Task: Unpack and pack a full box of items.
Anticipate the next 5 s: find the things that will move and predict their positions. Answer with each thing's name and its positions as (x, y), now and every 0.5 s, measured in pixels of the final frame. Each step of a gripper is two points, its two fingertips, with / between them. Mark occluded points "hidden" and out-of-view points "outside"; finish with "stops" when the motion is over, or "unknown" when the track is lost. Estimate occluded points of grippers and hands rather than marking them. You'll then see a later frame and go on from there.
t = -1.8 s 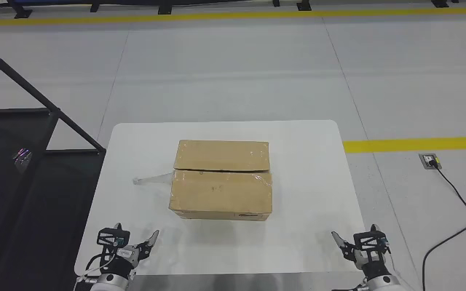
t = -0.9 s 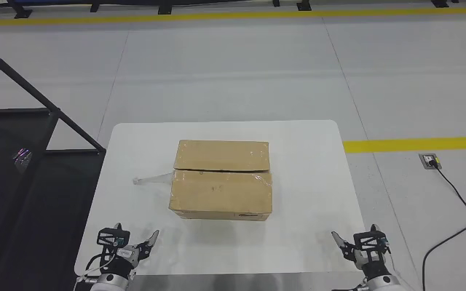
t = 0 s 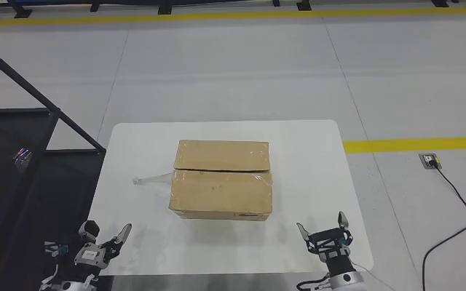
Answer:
brown cardboard box: (221, 180) (221, 180) (221, 180) (221, 180) (221, 180) (221, 180) (221, 181) (221, 192) (221, 194) (221, 194) (221, 190)
robot's left gripper: (87, 223)/(132, 226) (89, 218)/(132, 221) (98, 205)/(137, 208) (102, 200)/(140, 203) (99, 194)/(134, 193) (100, 194)/(135, 192) (114, 194)/(149, 199) (138, 206)/(173, 226) (138, 205)/(173, 223) (142, 206)/(177, 227) (143, 207)/(179, 229)
robot's right gripper: (294, 226)/(342, 213) (281, 229)/(327, 211) (261, 207)/(295, 190) (260, 205)/(287, 188) (270, 180)/(282, 173) (273, 180)/(270, 174) (282, 225)/(265, 204) (261, 270)/(258, 236) (276, 201)/(258, 196) (262, 183)/(250, 192) (257, 149)/(251, 176)

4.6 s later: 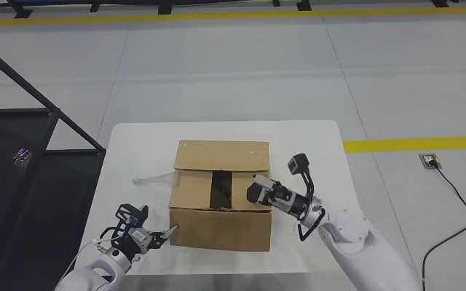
brown cardboard box: (221, 194) (221, 189) (221, 184) (221, 180) (221, 184) (221, 182) (221, 182) (221, 182) (221, 182) (221, 182) (216, 182)
robot's left gripper: (143, 207)/(179, 228) (143, 208)/(179, 229) (142, 209)/(178, 230) (142, 212)/(179, 232) (144, 211)/(180, 232) (135, 206)/(173, 225) (118, 203)/(153, 211) (119, 206)/(154, 214) (131, 205)/(167, 220) (142, 191)/(179, 207) (129, 186)/(165, 195)
robot's right gripper: (256, 176)/(249, 190) (259, 143)/(252, 170) (261, 109)/(253, 135) (256, 95)/(254, 120) (254, 105)/(261, 127) (240, 106)/(238, 127) (206, 155)/(220, 169) (198, 158)/(212, 176) (201, 141)/(201, 164) (179, 145)/(183, 165) (170, 154)/(175, 168)

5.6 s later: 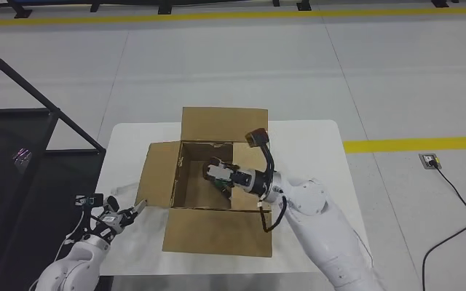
robot's left gripper: (111, 200)/(147, 201) (98, 196)/(136, 197) (116, 190)/(158, 209) (176, 188)/(207, 215) (188, 182)/(218, 207) (205, 173)/(230, 188) (219, 182)/(236, 189) (233, 185)/(247, 190) (236, 182)/(245, 186) (253, 173)/(265, 181) (277, 175)/(301, 180)
robot's right gripper: (210, 170)/(204, 166) (218, 174)/(213, 166) (236, 229)/(224, 187) (259, 234)/(246, 188) (254, 228)/(240, 182) (278, 225)/(261, 180) (288, 226)/(270, 181) (290, 226)/(273, 181) (293, 234)/(276, 185) (331, 239)/(306, 182) (372, 249)/(342, 193)

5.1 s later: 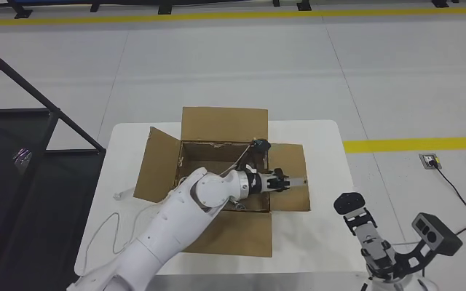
silver metal socket: hidden hidden (239, 187) hidden hidden hidden hidden (235, 169) (305, 158) (327, 177) (328, 187)
robot's left gripper: (280, 176)/(306, 182) (286, 174)/(312, 180) (242, 144)/(254, 153) (132, 159)/(129, 169) (123, 174)/(118, 184) stops
robot's right gripper: (374, 248)/(344, 194) (378, 245)/(347, 194) (290, 217)/(303, 172) (206, 198)/(238, 163) (216, 190)/(247, 167) (224, 196)/(253, 177) (231, 182)/(236, 178) (218, 177)/(224, 171) (311, 145)/(320, 144) (325, 177)/(332, 177) (326, 184)/(333, 184)

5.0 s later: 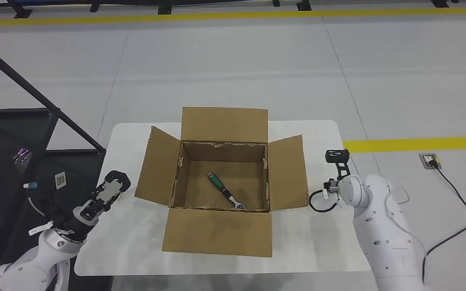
green-handled ratchet wrench: (226, 191) (226, 191) (226, 191) (226, 191) (226, 191) (226, 191) (226, 192) (226, 192) hidden hidden (250, 190)
robot's left gripper: (123, 174)/(118, 184) (123, 174)/(118, 184) (123, 174)/(118, 184) (123, 174)/(118, 183) (110, 177)/(103, 184) stops
robot's right gripper: (326, 184)/(333, 184) (319, 185)/(336, 186) (324, 167)/(344, 169) (266, 139)/(290, 128) (195, 197)/(216, 173) (201, 192)/(230, 168) (207, 194)/(240, 173) (210, 207)/(239, 187) (218, 203)/(231, 194) (233, 188)/(233, 188) (245, 188)/(249, 186)

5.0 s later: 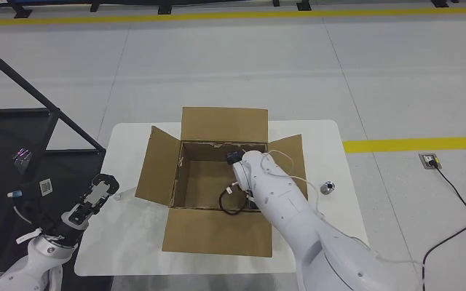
green-handled ratchet wrench: (250, 190) (253, 190) (254, 190) (255, 190) hidden (258, 190) (259, 189) (256, 191) (257, 193) stops
robot's left gripper: (111, 177)/(105, 185) (111, 177)/(105, 185) (111, 177)/(105, 185) (111, 177)/(105, 185) (125, 183)/(139, 188) (150, 182)/(154, 183) (153, 184)/(153, 184) (146, 186)/(146, 186) (144, 188)/(144, 188) (143, 191)/(144, 191) (144, 192)/(144, 192)
robot's right gripper: (245, 188)/(249, 186) (241, 186)/(256, 180) (242, 186)/(257, 180) (234, 189)/(265, 176) (218, 178)/(252, 165) (218, 179)/(251, 165) (225, 186)/(255, 169) (228, 193)/(259, 176) (237, 194)/(259, 184) (242, 194)/(259, 187) (246, 196)/(258, 191)

